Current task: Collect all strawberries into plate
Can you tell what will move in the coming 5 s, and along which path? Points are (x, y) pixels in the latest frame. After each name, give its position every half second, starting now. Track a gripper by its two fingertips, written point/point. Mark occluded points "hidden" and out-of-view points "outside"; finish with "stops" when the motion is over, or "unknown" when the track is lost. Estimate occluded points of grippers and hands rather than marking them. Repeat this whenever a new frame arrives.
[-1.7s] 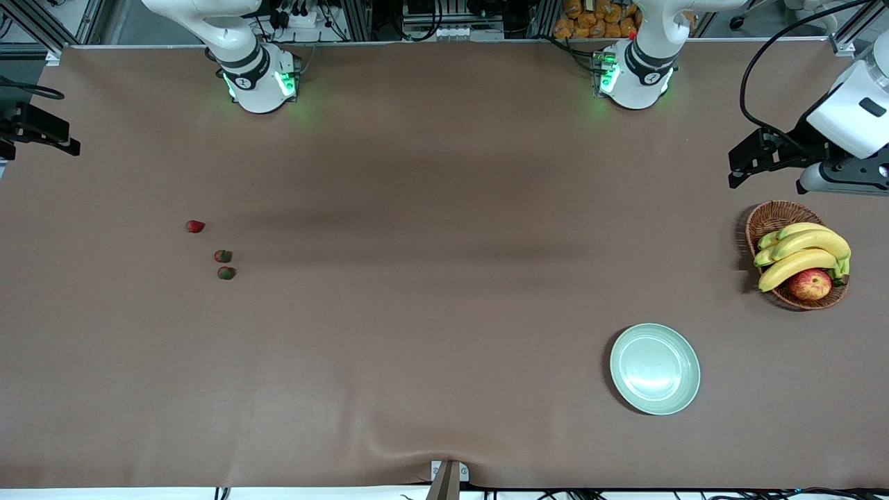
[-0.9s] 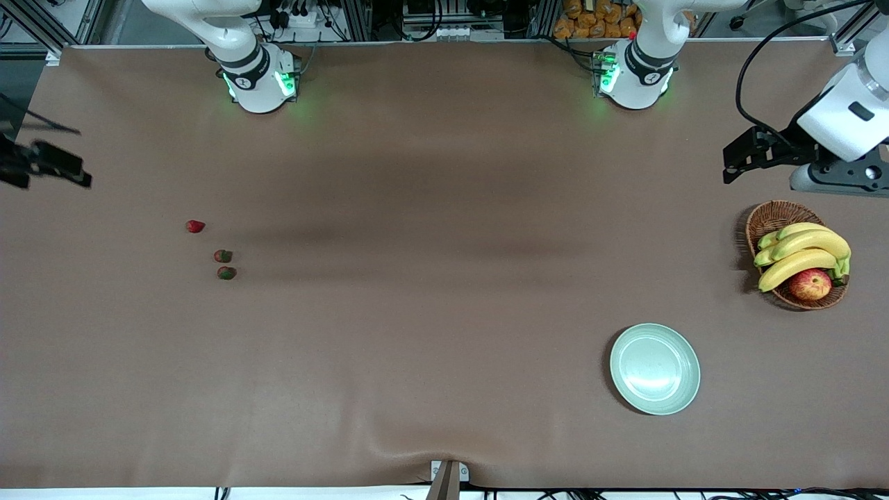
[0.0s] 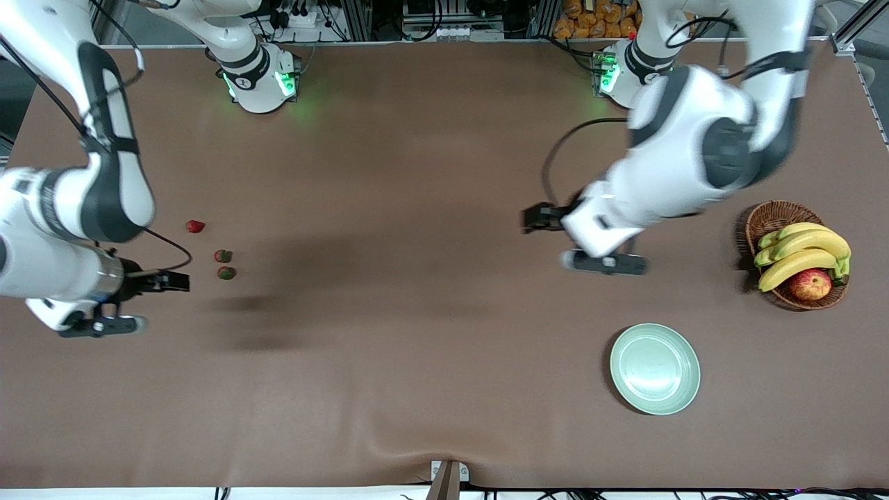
dark strawberry with green top: (226, 274) (226, 274) hidden hidden hidden hidden (265, 297) hidden hidden hidden (411, 275)
robot's left gripper: (523, 230)/(568, 235) (465, 260)/(507, 259) (439, 257)/(478, 253) (436, 257)/(475, 252) (436, 257)/(475, 253) (436, 258)/(475, 253) (438, 260)/(477, 255) (435, 277)/(472, 268) (431, 296)/(464, 281) (432, 303)/(463, 286) (412, 294)/(443, 280)
robot's right gripper: (142, 291)/(186, 287) (181, 297)/(218, 284) (199, 287)/(233, 274) (207, 280)/(236, 268) (218, 272)/(229, 267) (217, 289)/(228, 284) (283, 303)/(294, 298) (372, 283)/(382, 276) (411, 267)/(421, 261) (403, 275)/(423, 263) (361, 308)/(391, 293)

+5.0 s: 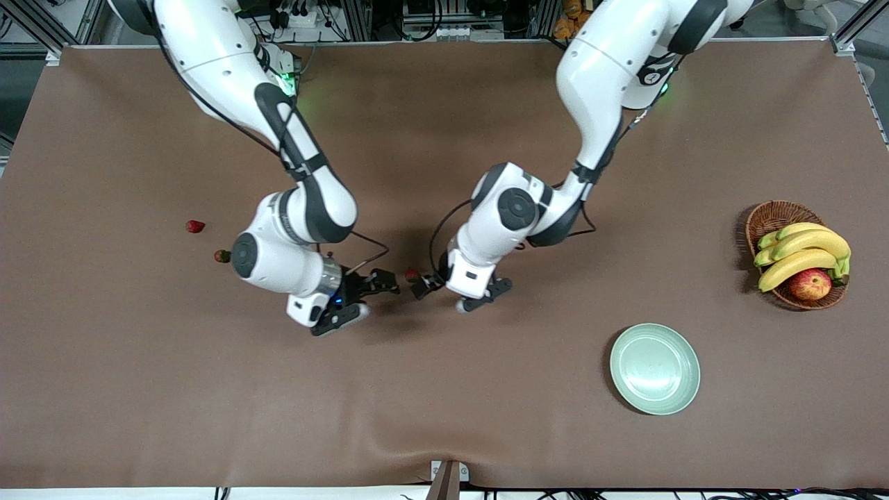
dark strawberry with green top: (411, 275) hidden hidden hidden hidden hidden hidden hidden (628, 352) (653, 383) (640, 392)
robot's left gripper: (417, 296)/(448, 281) (390, 285)/(424, 279) (392, 285)/(427, 286) (385, 276)/(421, 279) (386, 276)/(421, 279) (399, 280)/(411, 280) (407, 287)/(417, 287) (515, 329)/(525, 323) (650, 371)/(658, 363) (654, 394)/(663, 385) (640, 404)/(666, 380)
robot's right gripper: (367, 305)/(398, 290) (263, 304)/(292, 294) (130, 286)/(168, 277) (79, 245)/(128, 239) (49, 197)/(102, 193) (53, 174)/(106, 175) (28, 171)/(84, 174) (26, 170)/(83, 173) (29, 171)/(85, 173) (28, 170)/(85, 173) (87, 228)/(135, 231)

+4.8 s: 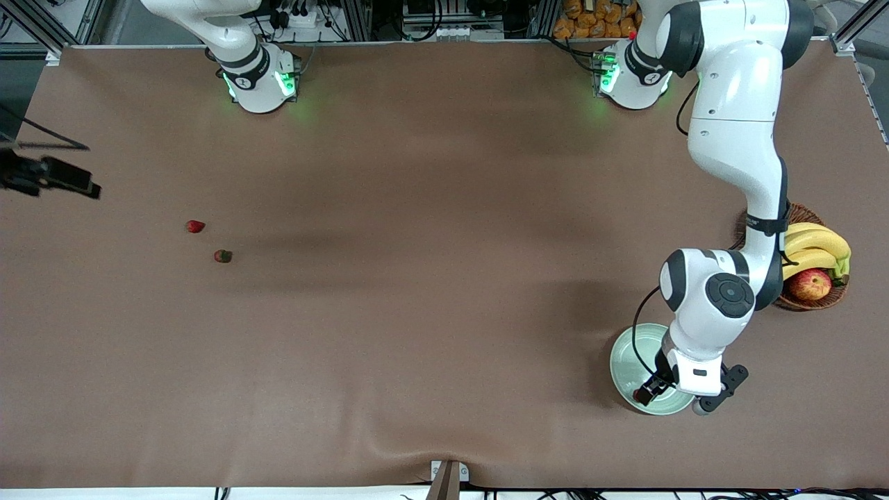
dark strawberry with green top: (222, 256) (222, 256) (222, 256) (222, 256) (222, 256) (266, 260) (338, 268) (409, 255) (418, 261) stops
robot's left gripper: (645, 403)/(665, 384) (640, 390)/(668, 366) (575, 340)/(609, 321) (559, 331)/(592, 314) (557, 330)/(591, 313) (557, 330)/(590, 313) (557, 331)/(589, 313) (527, 332)/(553, 306) (496, 325)/(517, 295) (448, 299)/(463, 267) (419, 279)/(430, 247)
robot's right gripper: (41, 189)/(96, 191) (148, 258)/(189, 261) (190, 262)/(226, 262) (201, 260)/(229, 258) (211, 256)/(226, 255) (220, 280)/(232, 279) (327, 281)/(337, 279) (406, 260)/(416, 257) (391, 272)/(415, 267) (281, 286)/(313, 282) (144, 271)/(186, 268)

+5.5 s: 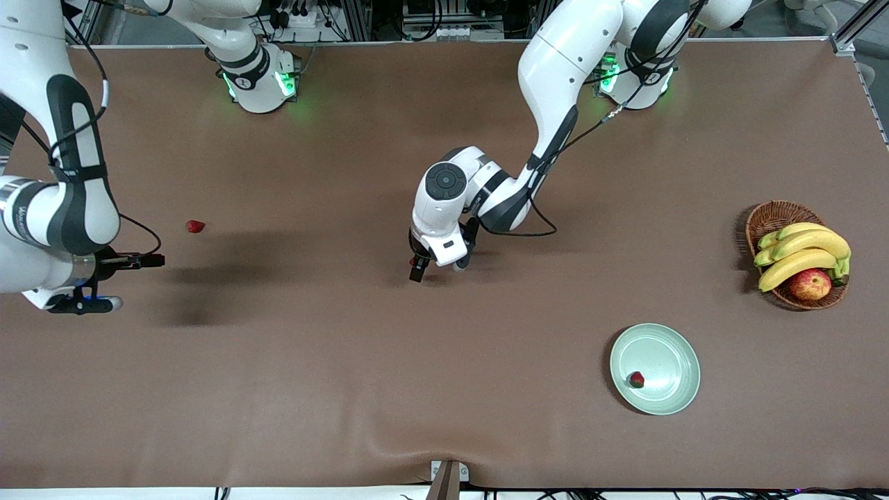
dark strawberry with green top: (418, 261) hidden hidden hidden hidden hidden hidden hidden (649, 376) hidden (666, 348)
red strawberry: (196, 226) (196, 226) (196, 226) (196, 226) (198, 232) (203, 247) (208, 262) (233, 288) (332, 288) (398, 269) hidden
robot's left gripper: (415, 276)/(425, 244) (412, 275)/(423, 244) (411, 275)/(421, 244) (411, 272)/(418, 252) (409, 276)/(412, 266) (465, 322)/(466, 310) (591, 375)/(589, 361) (641, 386)/(638, 371) (655, 386)/(651, 370) (649, 396)/(642, 356) (586, 379)/(587, 339)
robot's right gripper: (123, 261)/(161, 260) (152, 249)/(185, 248) (162, 235)/(193, 234) (172, 232)/(196, 231) (179, 228)/(199, 227) (186, 226)/(201, 225) (192, 233)/(203, 233) (218, 293)/(230, 291) (320, 296)/(332, 293) (400, 272)/(412, 270) (408, 271)/(419, 269)

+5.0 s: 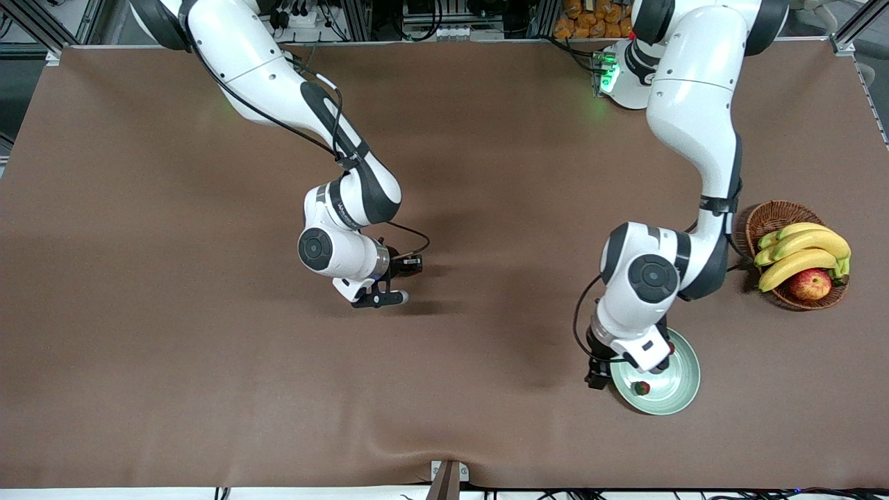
robot's left gripper: (591, 381)/(591, 341) (548, 361)/(555, 323) (483, 324)/(497, 290) (433, 301)/(445, 268) (416, 294)/(423, 262) (408, 295)/(415, 264) (407, 292)/(415, 262) (409, 286)/(412, 274) (466, 332)/(467, 320) (637, 392)/(631, 379) (634, 384)/(627, 362)
robot's right gripper: (407, 270)/(419, 268) (394, 282)/(423, 278) (310, 286)/(347, 283) (137, 241)/(183, 242) (59, 185)/(112, 187) (1, 166)/(59, 165) (1, 156)/(64, 154) (9, 151)/(69, 153) (15, 150)/(73, 152) (11, 150)/(69, 152) outside/(58, 145)

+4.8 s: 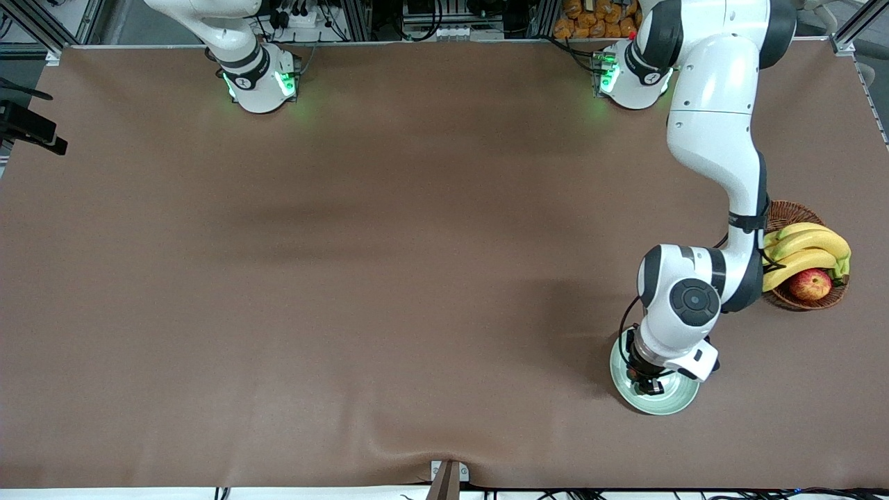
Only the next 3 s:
robot's left gripper: (637, 383)/(631, 369) (652, 387)/(641, 348) (705, 379)/(700, 333) (749, 314)/(759, 270) (740, 228)/(781, 203) (748, 183)/(807, 184) (736, 173)/(797, 178)

